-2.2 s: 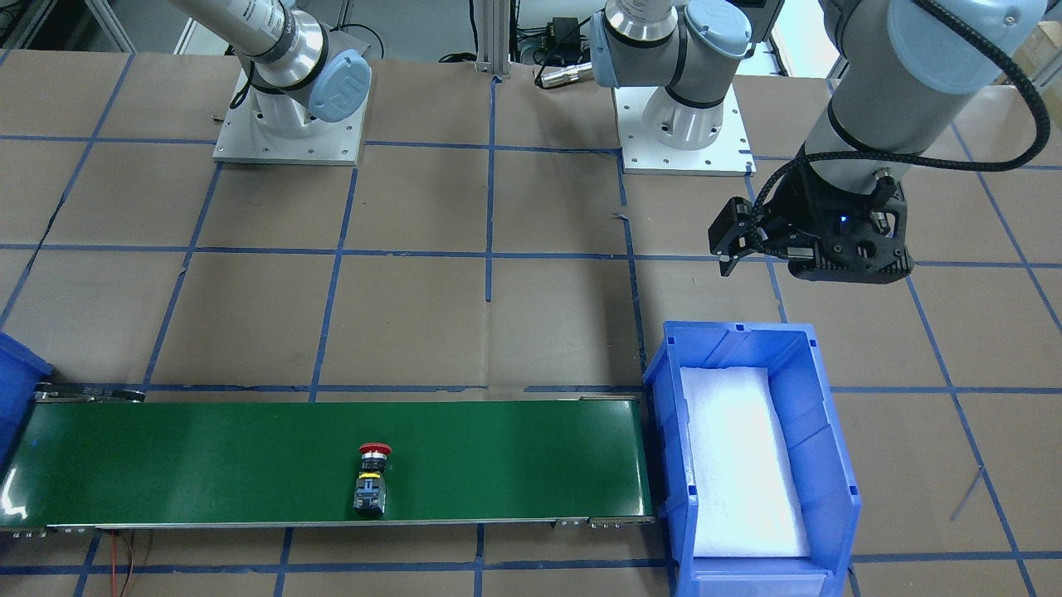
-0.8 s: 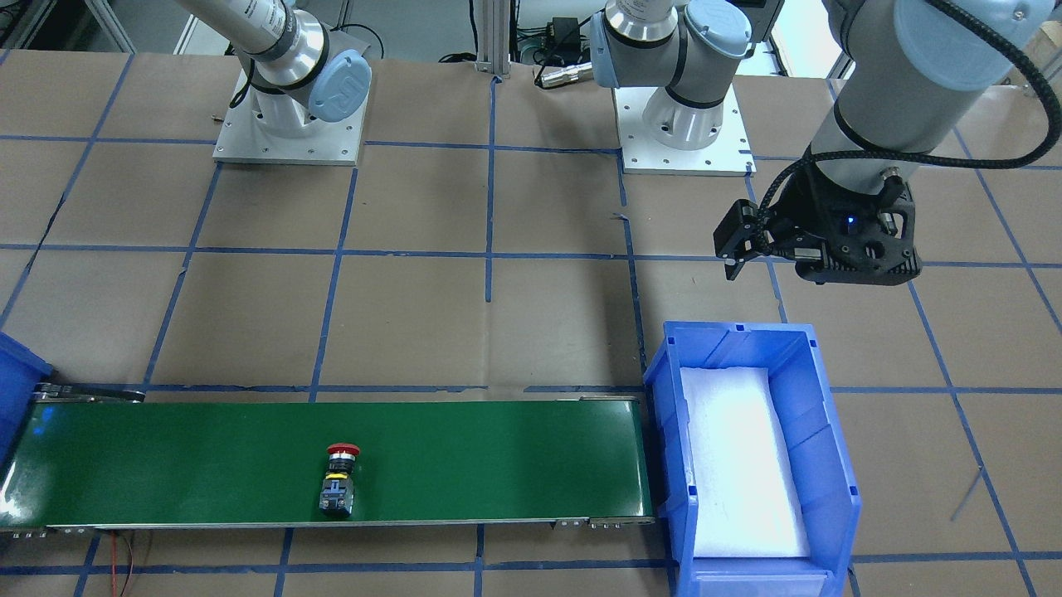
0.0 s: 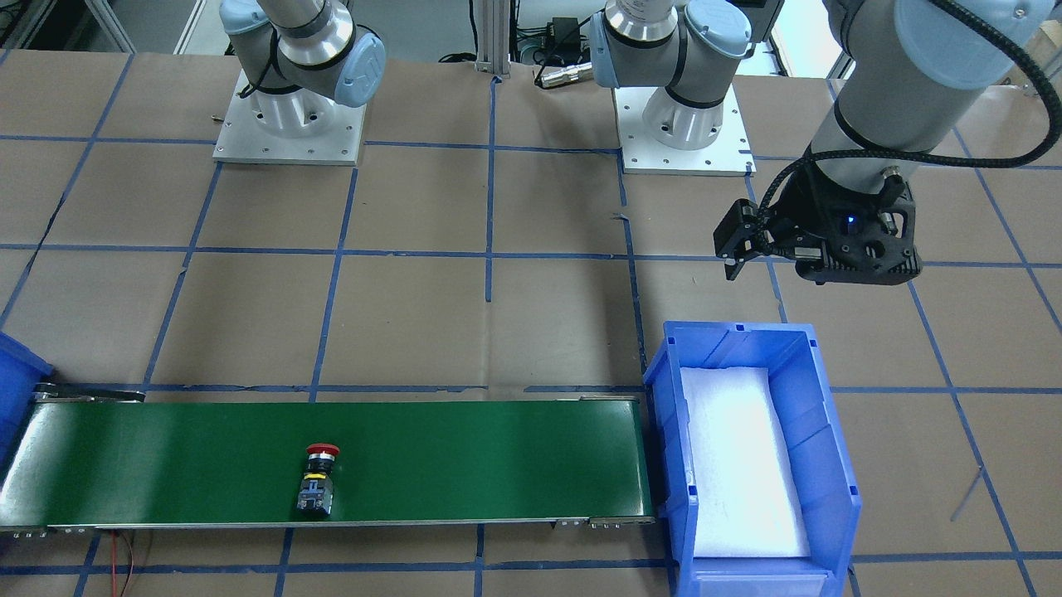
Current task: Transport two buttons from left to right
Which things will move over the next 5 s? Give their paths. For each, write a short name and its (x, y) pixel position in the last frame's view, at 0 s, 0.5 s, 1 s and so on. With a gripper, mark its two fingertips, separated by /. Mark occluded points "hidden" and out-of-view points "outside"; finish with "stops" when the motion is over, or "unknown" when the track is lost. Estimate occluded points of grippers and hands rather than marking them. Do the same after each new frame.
red-capped push button: (317, 479) (305, 479) (293, 479) (281, 479) (269, 480) (258, 481) (247, 482) hidden hidden hidden hidden
robot's right gripper: outside (83, 383)/outside (137, 432)/(51, 440) (231, 458)/(152, 456) (271, 457)/(196, 454) (283, 474)/(213, 473) (266, 484)/(234, 484) (212, 490)/(184, 489) (20, 451)/outside outside outside

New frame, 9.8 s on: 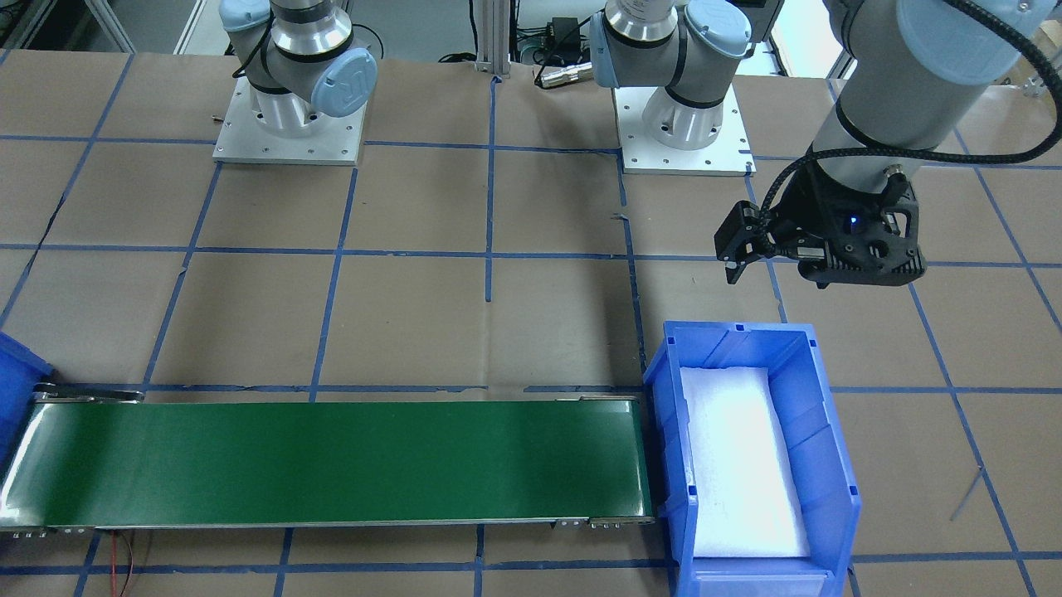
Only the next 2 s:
robot's right gripper: outside outside (112, 180)/(6, 209) (261, 223)/(164, 230) (274, 242)/(185, 229)

